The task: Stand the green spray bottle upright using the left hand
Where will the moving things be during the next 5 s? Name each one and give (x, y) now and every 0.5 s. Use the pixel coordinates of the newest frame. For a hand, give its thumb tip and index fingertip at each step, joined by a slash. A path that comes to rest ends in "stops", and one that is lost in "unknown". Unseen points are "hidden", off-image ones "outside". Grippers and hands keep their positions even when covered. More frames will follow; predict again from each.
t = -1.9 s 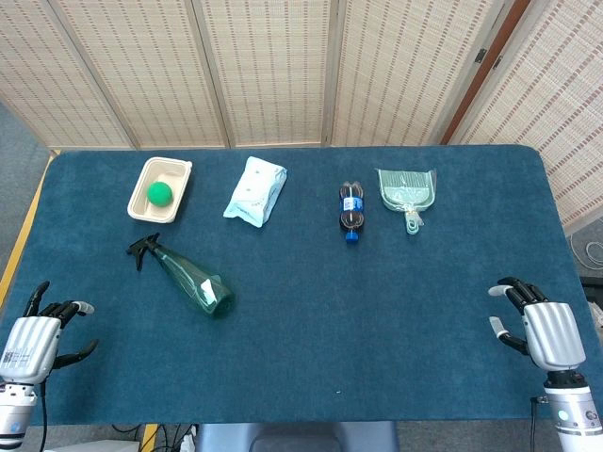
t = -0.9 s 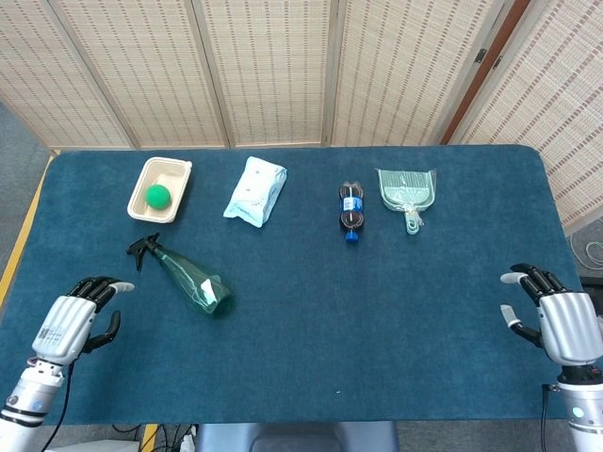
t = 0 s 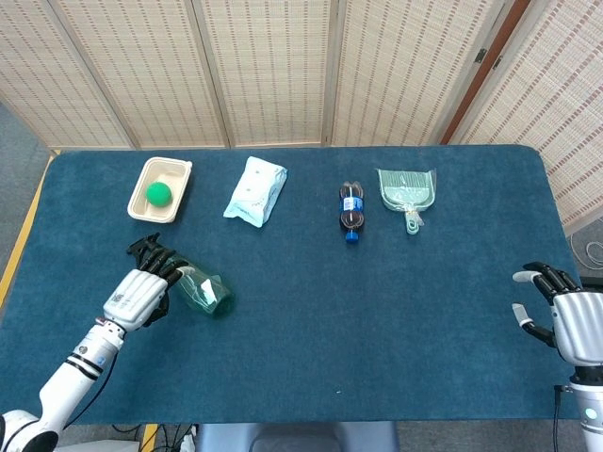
green spray bottle: (189, 279) (189, 279) (184, 282) (171, 290) (151, 299) (135, 304) (130, 306) stops
left robot hand: (166, 291)/(193, 270) (183, 294)/(210, 272) (189, 303)/(214, 280) (180, 321)/(203, 297) (151, 338)/(173, 315) (125, 350)/(147, 327) (115, 334)/(133, 312) (104, 302)/(116, 292) (114, 304)/(104, 280) (121, 287)/(107, 261) (130, 280)/(111, 248)
right robot hand: (514, 305)/(514, 277) (513, 308)/(512, 280) (512, 310)/(511, 283) (509, 312)/(508, 286) (505, 313)/(504, 286) (503, 313)/(502, 286) (504, 313)/(503, 287) (502, 312)/(501, 286) (501, 306)/(500, 279) stops

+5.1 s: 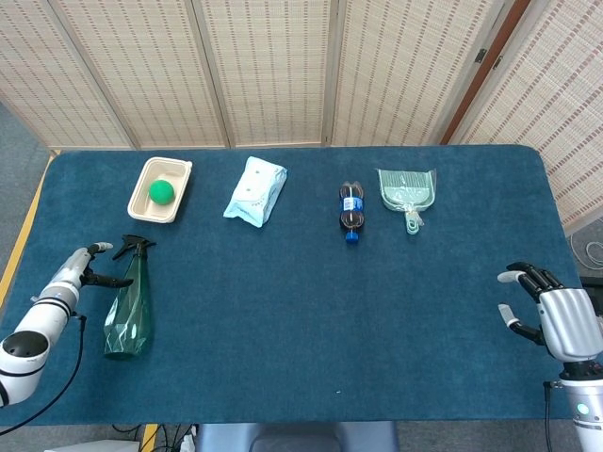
green spray bottle: (130, 307) (130, 307) (130, 307) (131, 307) (142, 308) (160, 314) stops
left robot hand: (133, 281)/(112, 246) (134, 278)/(114, 246) (142, 280)/(123, 249) (156, 281)/(139, 250) (178, 286)/(165, 252) (200, 302)/(194, 262) (206, 301)/(201, 256) (188, 312)/(187, 255) (162, 339)/(166, 276) (153, 353)/(156, 291) (143, 356)/(146, 295)

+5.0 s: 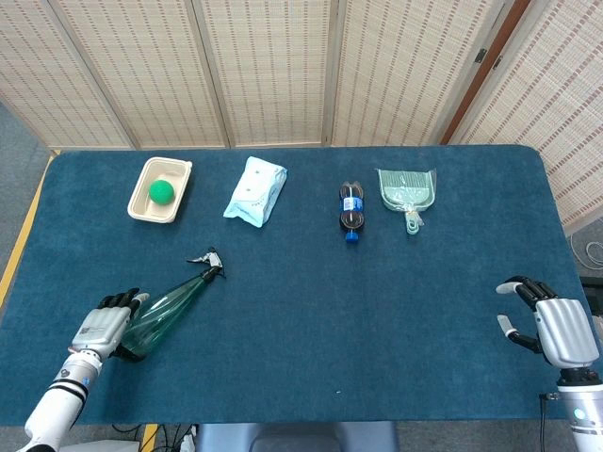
green spray bottle: (163, 311) (159, 313) (155, 307) (155, 307) (155, 307) (155, 307) (155, 307) (154, 309) stops
left robot hand: (144, 357)/(148, 296) (122, 349)/(122, 287) (107, 331)/(101, 270) (106, 328)/(102, 265) (148, 333)/(150, 270) (165, 332)/(172, 274) (175, 331)/(181, 282) (179, 330)/(184, 289) (181, 329)/(184, 292) (181, 329)/(183, 293) (184, 323)/(182, 288)
right robot hand: (498, 315)/(497, 289) (497, 316)/(496, 290) (497, 316)/(495, 290) (497, 317)/(495, 291) (504, 315)/(502, 289) (509, 317)/(508, 291) (511, 319)/(510, 292) (510, 320)/(509, 294) stops

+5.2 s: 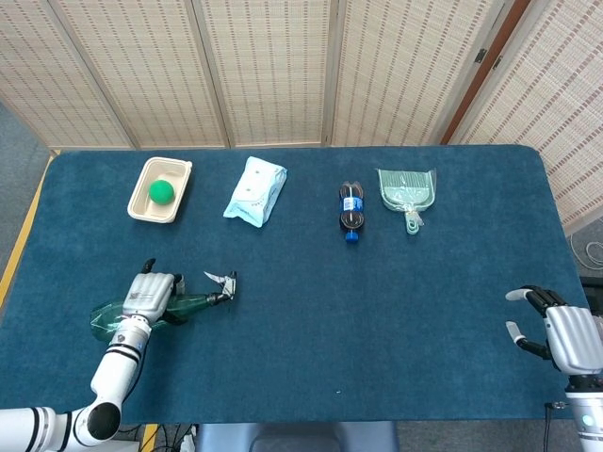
green spray bottle: (153, 310) (165, 277) (121, 262) (99, 267) (97, 275) (100, 283) (91, 287) (88, 294) stops
left robot hand: (187, 319)/(182, 285) (185, 282)/(173, 255) (138, 261)/(116, 242) (109, 260)/(83, 247) (105, 268)/(78, 256) (106, 277)/(77, 265) (103, 283)/(68, 266) (100, 290)/(74, 266) (101, 296)/(71, 263) (96, 302)/(57, 261) (82, 308)/(37, 265)
right robot hand: (507, 322)/(506, 297) (502, 322)/(501, 297) (500, 324)/(498, 298) (499, 325)/(497, 300) (498, 326)/(495, 301) (497, 326)/(494, 301) (495, 326)/(492, 301) (492, 325)/(490, 300) (490, 325)/(488, 300) (489, 325)/(486, 300) (486, 325)/(483, 300)

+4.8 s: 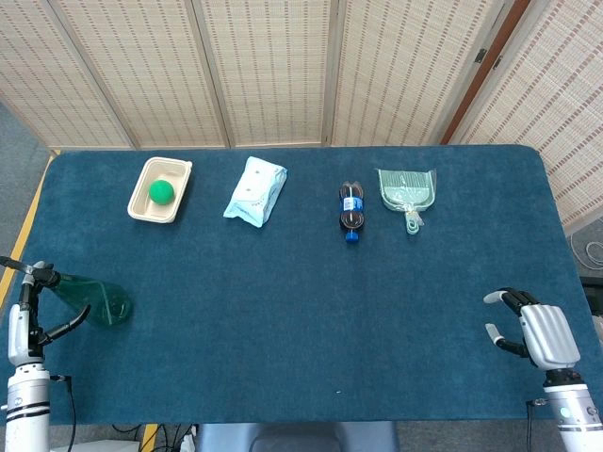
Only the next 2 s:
left robot hand: (89, 305)/(45, 263) (72, 313)/(24, 269) (60, 323)/(24, 273) (31, 308)/(31, 281) (24, 302)/(33, 289)

